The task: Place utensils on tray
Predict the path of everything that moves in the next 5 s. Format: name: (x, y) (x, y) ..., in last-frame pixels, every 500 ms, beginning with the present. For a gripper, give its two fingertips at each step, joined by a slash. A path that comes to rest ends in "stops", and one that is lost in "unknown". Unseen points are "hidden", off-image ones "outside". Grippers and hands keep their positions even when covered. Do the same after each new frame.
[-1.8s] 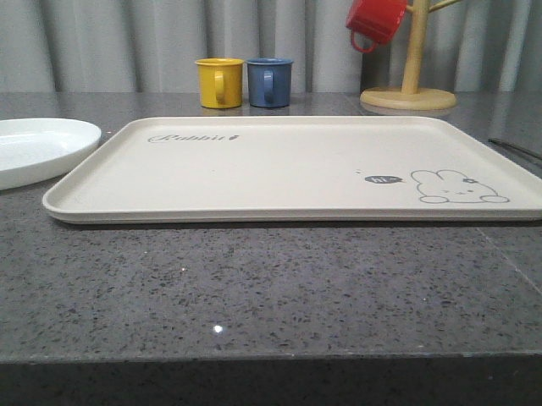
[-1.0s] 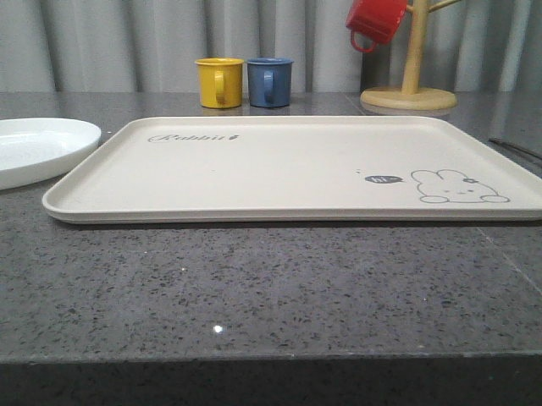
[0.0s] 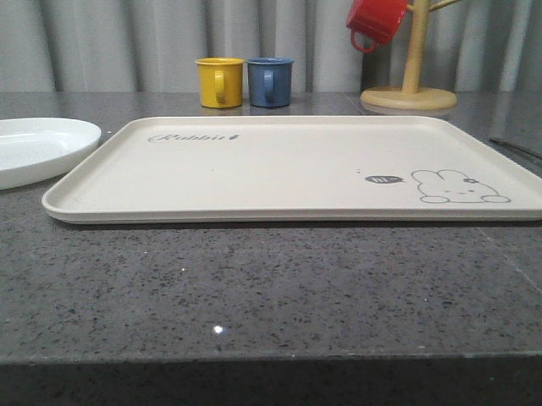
white plate: (3, 153) (3, 153) (3, 153) (3, 153) (3, 153) (3, 153) (20, 98) (126, 107) (207, 138) (201, 160) (200, 164)
left gripper: outside outside outside outside outside outside outside outside (136, 106)/(120, 115) (129, 85)/(97, 96) (106, 39)/(66, 38)

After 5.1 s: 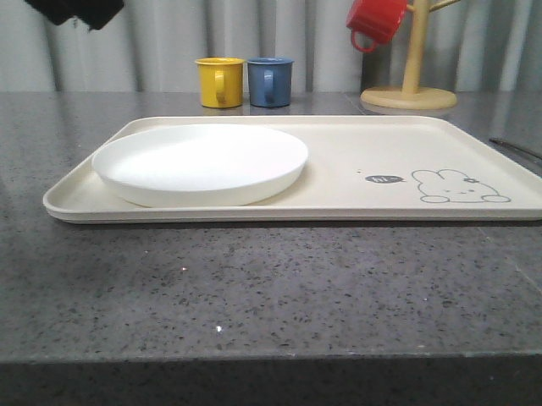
metal fork: (539, 157) (539, 157) (539, 157) (538, 157) (537, 158) (537, 158) (518, 129) (448, 107) (373, 151) (363, 164) (362, 165)
left gripper: (100, 26)/(58, 22) (3, 32)/(0, 30) stops
right gripper: outside outside outside outside outside outside (503, 134)/(516, 137) (428, 105)/(440, 106) (360, 141)/(371, 142) (348, 155)/(375, 155) (456, 116)/(487, 113)

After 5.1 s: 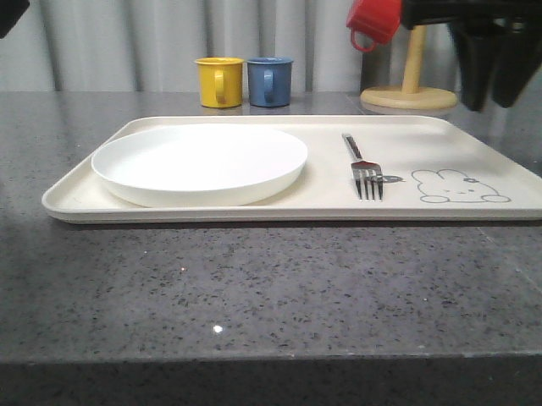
pair of metal chopsticks: hidden hidden hidden hidden (463, 118) (437, 142) (413, 165) stops
right gripper: (474, 109)/(505, 106) outside outside outside (465, 124)/(484, 129) (436, 149)/(455, 154) (407, 168)/(434, 175) outside outside outside outside

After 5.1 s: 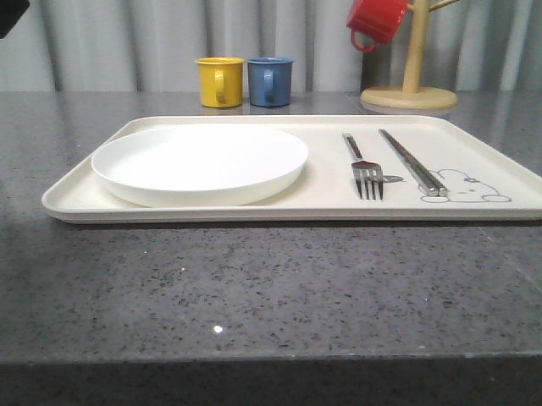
metal spoon: hidden hidden hidden (480, 147) (475, 165) stops
right gripper: outside outside outside (457, 141)/(474, 144) (456, 129)/(484, 131) (473, 20)/(504, 19) outside outside outside outside outside

